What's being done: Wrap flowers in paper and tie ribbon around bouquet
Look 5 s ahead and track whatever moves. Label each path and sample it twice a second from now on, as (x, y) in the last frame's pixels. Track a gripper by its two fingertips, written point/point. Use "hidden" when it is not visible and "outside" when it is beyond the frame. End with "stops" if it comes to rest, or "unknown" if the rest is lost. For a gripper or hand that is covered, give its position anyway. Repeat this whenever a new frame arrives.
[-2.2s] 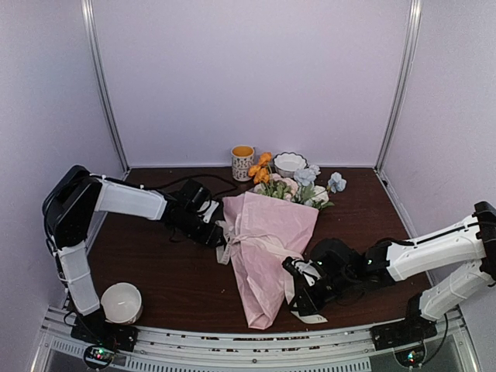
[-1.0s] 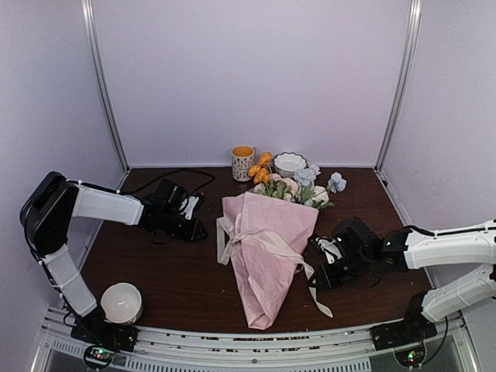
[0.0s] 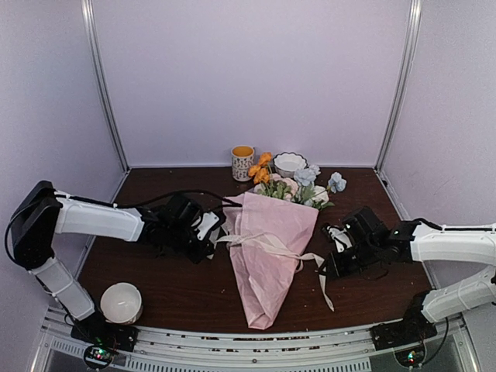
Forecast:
cream printed ribbon: (270, 249) (269, 249) (267, 249) (269, 251) (273, 252) (272, 252) (257, 248) (249, 244) (262, 247) stops
robot's left gripper: (212, 251)/(212, 251) (193, 236)/(193, 236) (191, 219)/(191, 219) (195, 235)/(195, 235) (213, 267)/(213, 267) (219, 284)/(219, 284) (203, 221)/(203, 221) (188, 200)/(188, 200) (172, 226)/(172, 226) (186, 220)/(186, 220) (225, 208)/(225, 208)
robot's right gripper: (319, 271)/(320, 271) (331, 263)/(332, 263) (345, 254)/(345, 254) (344, 249)/(344, 249) (330, 228)/(330, 228) (305, 208)/(306, 208) (308, 253)/(308, 253) (342, 290)/(342, 290) (374, 257)/(374, 257) (359, 249)/(359, 249) (318, 249)/(318, 249)

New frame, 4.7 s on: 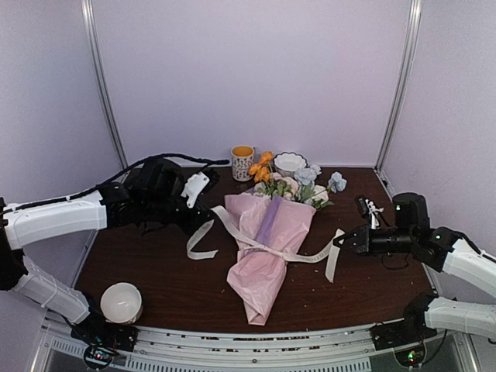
flower bouquet in pink paper: (274, 231) (274, 231) (274, 231) (274, 231) (272, 231) (272, 232) (272, 231) (274, 230) (281, 227) (286, 225) (286, 225)
cream printed ribbon: (262, 248) (260, 245) (259, 245) (256, 247) (252, 241) (253, 240) (260, 248) (268, 254) (271, 254) (277, 254) (288, 255)
robot's left gripper: (213, 215)/(213, 215) (218, 192)/(218, 192) (228, 206)/(228, 206) (218, 241)/(218, 241) (213, 192)/(213, 192) (216, 173)/(216, 173) (190, 194)/(190, 194) (155, 224)/(155, 224) (152, 250)/(152, 250) (151, 255)/(151, 255) (174, 244)/(184, 248)
robot's right gripper: (334, 242)/(334, 242) (319, 240)/(319, 240) (307, 241)/(307, 241) (301, 222)/(301, 222) (290, 285)/(290, 285) (298, 336)/(298, 336) (317, 300)/(318, 300) (377, 259)/(377, 259) (407, 251)/(407, 251) (409, 253)/(409, 254) (388, 197)/(388, 197)

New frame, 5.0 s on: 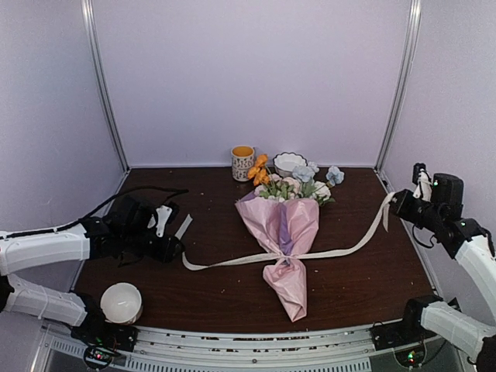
cream printed ribbon: (288, 255) (254, 243) (249, 244) (238, 251) (237, 249) (243, 247) (243, 248) (243, 250) (245, 250) (255, 247) (257, 245)
robot's left gripper: (174, 244)/(184, 248) (283, 182)/(294, 207) (307, 207)/(307, 208) (294, 196)/(294, 196) (297, 188)/(297, 188) (305, 190)/(305, 190) (294, 179)/(294, 179) (294, 186)/(294, 187) (294, 191)/(294, 191) (242, 208)/(261, 228) (151, 261)/(179, 267)
robot's right gripper: (388, 197)/(388, 197) (320, 150)/(320, 150) (307, 150)/(307, 150) (301, 253)/(311, 249) (281, 277)/(288, 276) (280, 282)/(290, 280) (288, 257)/(296, 250) (290, 222)/(305, 215) (289, 217)/(290, 217) (312, 200)/(312, 200) (314, 173)/(315, 173)

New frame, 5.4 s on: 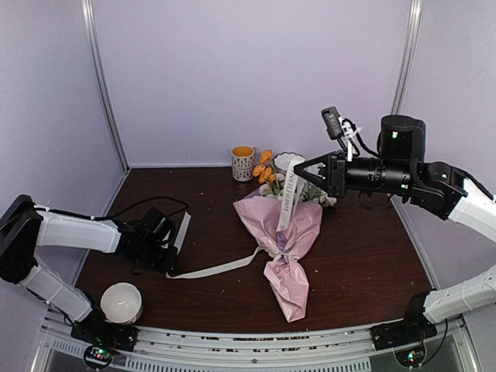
cream printed ribbon: (255, 243) (276, 244) (271, 250) (265, 256) (265, 258) (268, 239) (269, 225) (281, 242) (292, 259) (296, 262) (296, 262)
robot's left gripper: (171, 265)/(174, 265) (155, 265)/(155, 265) (129, 265)/(129, 265) (128, 262)/(128, 262) (167, 202)/(167, 202) (226, 134)/(226, 134) (248, 121)/(248, 121) (205, 136)/(207, 136) (194, 245)/(212, 254) (252, 225)/(266, 250) (280, 242)/(282, 248)
robot's right gripper: (296, 168)/(296, 168) (370, 163)/(370, 163) (394, 234)/(395, 234) (390, 241)/(391, 241) (380, 230)/(394, 239) (281, 218)/(291, 209) (255, 230)/(258, 226) (265, 230)/(265, 230) (270, 240)/(270, 240) (269, 237)/(269, 237) (270, 233)/(270, 232)

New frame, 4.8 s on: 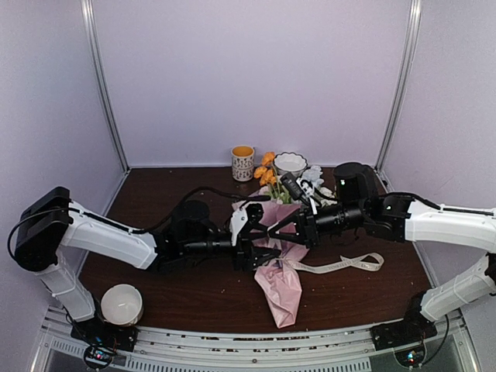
cream printed ribbon: (296, 262) (296, 261) (296, 259) (297, 258) (289, 251) (267, 248) (259, 264) (258, 266) (257, 269) stops
robot's left gripper: (274, 233)/(280, 252) (280, 243)/(280, 243) (285, 253)/(285, 253) (284, 252)/(284, 252) (281, 257)/(281, 257) (279, 269)/(279, 269) (277, 265)/(277, 265) (280, 259)/(280, 259) stops
robot's right gripper: (269, 234)/(269, 234) (276, 230)/(281, 225) (380, 235)/(398, 244) (377, 256)/(382, 259) (344, 202)/(344, 202) (220, 208)/(228, 207) (240, 210)/(257, 205) (271, 249)/(281, 244) (271, 246)/(277, 242) (272, 253)/(280, 248) (276, 250)/(276, 250)

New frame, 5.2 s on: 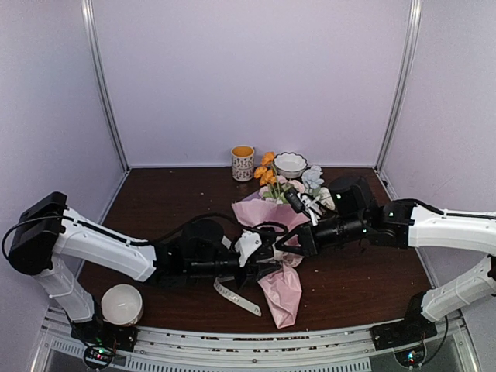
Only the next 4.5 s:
cream printed ribbon: (257, 270) (255, 268) (251, 267) (254, 265) (273, 262) (285, 269) (288, 270) (286, 269) stops
robot's left gripper: (275, 255)/(280, 267) (220, 251)/(236, 267) (217, 277)/(223, 281) (227, 275)/(227, 275) (285, 273)/(285, 273) (335, 286)/(331, 305) (302, 237)/(307, 270) (247, 231)/(262, 255) (262, 229)/(276, 245) (271, 233)/(271, 233)
robot's right gripper: (277, 246)/(277, 246) (278, 243)/(278, 243) (277, 244)/(277, 244) (279, 231)/(279, 231) (279, 229)/(279, 229) (282, 232)/(282, 232) (280, 231)/(280, 231) (272, 224)/(272, 224) (263, 228)/(263, 228) (264, 232)/(270, 231)

